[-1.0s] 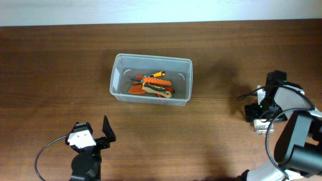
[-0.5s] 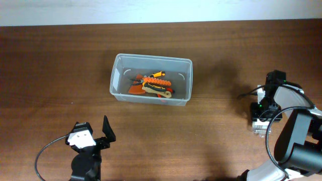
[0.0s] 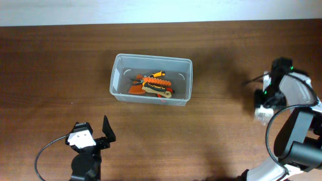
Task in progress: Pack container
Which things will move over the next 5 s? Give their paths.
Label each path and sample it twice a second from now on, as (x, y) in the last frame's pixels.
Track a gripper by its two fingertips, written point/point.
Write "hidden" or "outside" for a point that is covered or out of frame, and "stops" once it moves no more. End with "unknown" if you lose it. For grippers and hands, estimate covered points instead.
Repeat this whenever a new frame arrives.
clear plastic pack of colourful pieces with white label: (265, 110) (223, 91) (182, 73) (157, 69) (160, 81) (173, 78) stops
robot's right gripper: (256, 107)/(269, 109) (237, 58)/(250, 57) (172, 50)/(184, 41) (151, 76)/(156, 64) (151, 86)/(160, 66) (191, 39)/(217, 27) (234, 29)/(263, 26) (235, 29)/(264, 26) (235, 29)/(264, 26) (236, 20)/(267, 17) (294, 35)/outside

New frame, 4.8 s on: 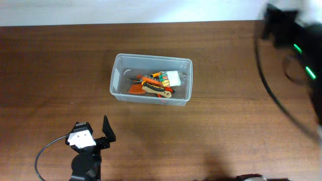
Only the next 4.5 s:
robot's right gripper: (270, 7)/(317, 5) (278, 76)/outside (247, 100)/(279, 101) (240, 105)/(269, 106) (236, 107)/(263, 108) (231, 109)/(257, 110) stops

